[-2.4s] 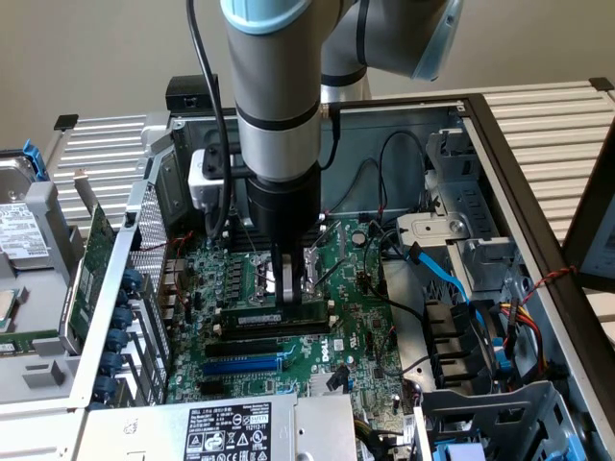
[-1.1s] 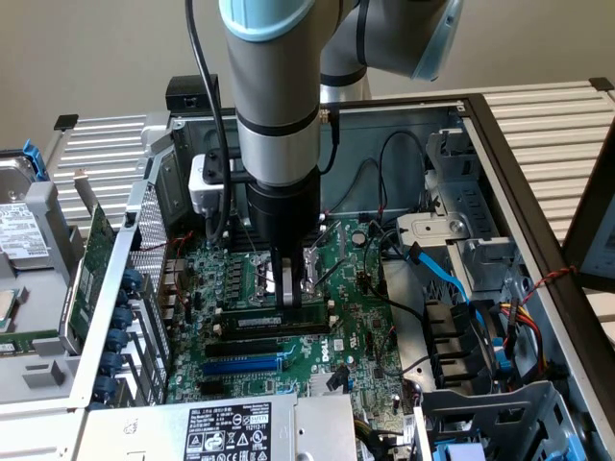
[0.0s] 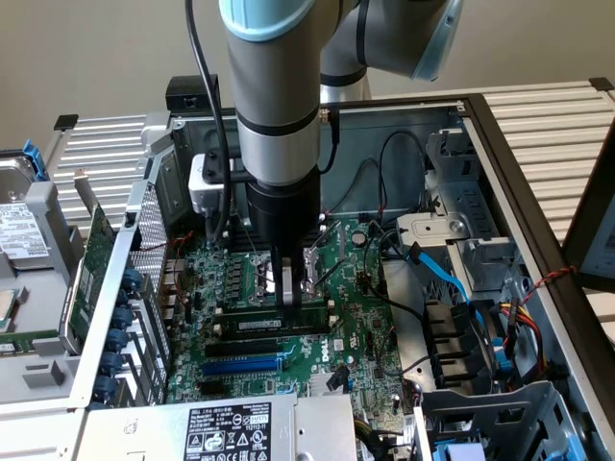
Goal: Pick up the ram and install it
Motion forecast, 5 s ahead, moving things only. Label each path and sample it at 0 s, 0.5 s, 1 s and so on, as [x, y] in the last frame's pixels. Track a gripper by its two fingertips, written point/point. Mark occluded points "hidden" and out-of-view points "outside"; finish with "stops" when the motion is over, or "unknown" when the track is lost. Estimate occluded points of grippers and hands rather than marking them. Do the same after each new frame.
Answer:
black two-finger gripper: [291, 323]/[290, 311] [291, 316]/[290, 305] [290, 311]/[289, 303] [289, 307]/[289, 303] [288, 307]/[288, 302] [288, 306]/[287, 302] [283, 306]/[283, 302] stops

